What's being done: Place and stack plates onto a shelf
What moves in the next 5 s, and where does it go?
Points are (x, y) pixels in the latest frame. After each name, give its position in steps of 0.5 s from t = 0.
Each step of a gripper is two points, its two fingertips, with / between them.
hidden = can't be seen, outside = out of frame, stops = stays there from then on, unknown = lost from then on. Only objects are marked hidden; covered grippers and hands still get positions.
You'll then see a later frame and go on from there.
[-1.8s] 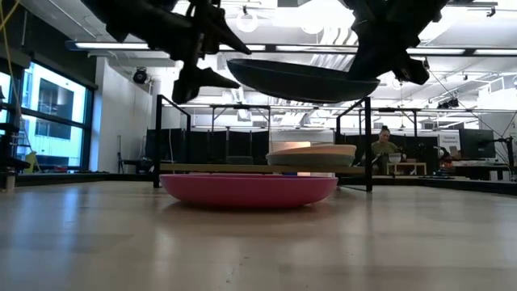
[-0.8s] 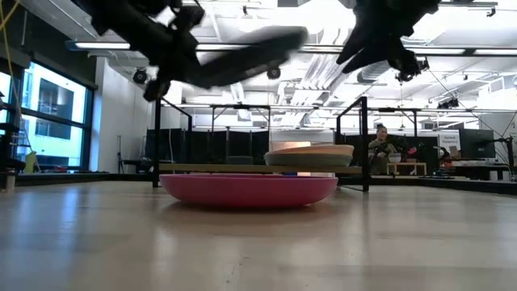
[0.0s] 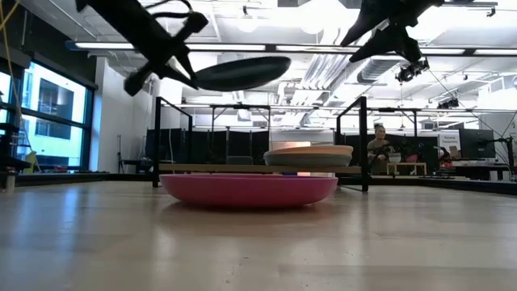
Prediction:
dark green plate: (241, 74) (229, 110) (221, 134) (219, 150) (220, 155) stops
robot's left gripper: (200, 86)/(200, 86) (190, 123)/(190, 123) (185, 150)/(185, 150) (186, 154)/(190, 151) (185, 157)/(195, 148) (173, 140)/(188, 129) (213, 82)/(225, 68) outside outside stops

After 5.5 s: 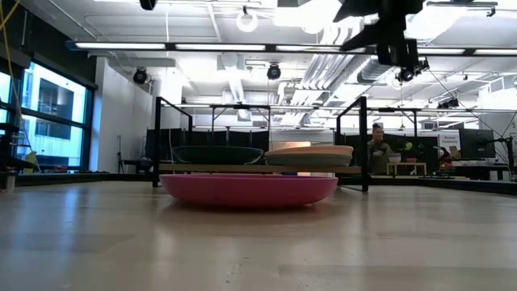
bright pink plate: (249, 190) (245, 188) (241, 187) (239, 170) (242, 96) (239, 63) (228, 93) (216, 122) (216, 148) stops
robot's right gripper: (335, 27)/(342, 49) (320, 158)/(337, 170) (309, 184)/(327, 196) (311, 184)/(311, 184) (297, 91)/(297, 91) (280, 92)/(280, 92) (269, 117)/(269, 117) (260, 131)/(260, 131) (251, 128)/(260, 136) (255, 78)/(267, 92) (406, 28)/(409, 45)

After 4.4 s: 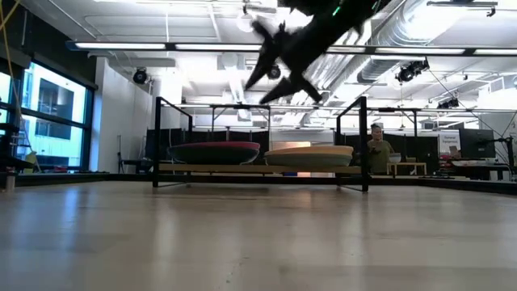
salmon plate: hidden hidden hidden hidden hidden hidden hidden (346, 37) (276, 72) (221, 115) (212, 137)
robot's right gripper: (247, 91)/(259, 103) (367, 30)/(373, 46) outside outside outside outside outside outside (296, 83)/(296, 83) (259, 120)/(259, 120) (253, 133)/(254, 133)

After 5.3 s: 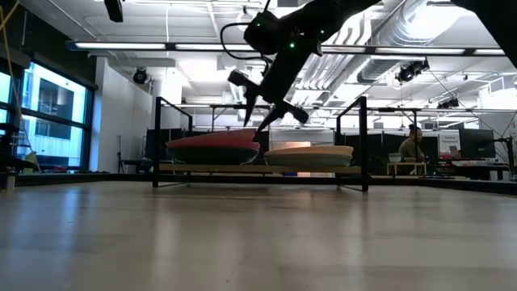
robot's left gripper: outside outside outside outside outside outside outside outside (134, 30)/(134, 30) (136, 38)/(136, 38) (137, 39)/(137, 39)
robot's right gripper: (246, 127)/(255, 132) (244, 104)/(259, 113) (271, 73)/(283, 82) (358, 47)/(365, 58) (381, 15)/(384, 36) outside/(372, 20) (370, 1)/(372, 21) (370, 2)/(373, 23) (380, 8)/(384, 29) (417, 55)/(416, 56) (410, 65)/(410, 65)

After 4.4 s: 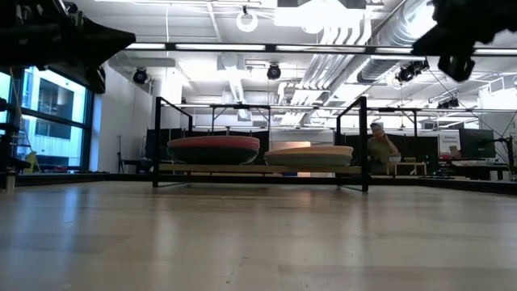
robot's right gripper: (412, 48)/(412, 50) (411, 59)/(411, 59) (413, 66)/(413, 66) stops

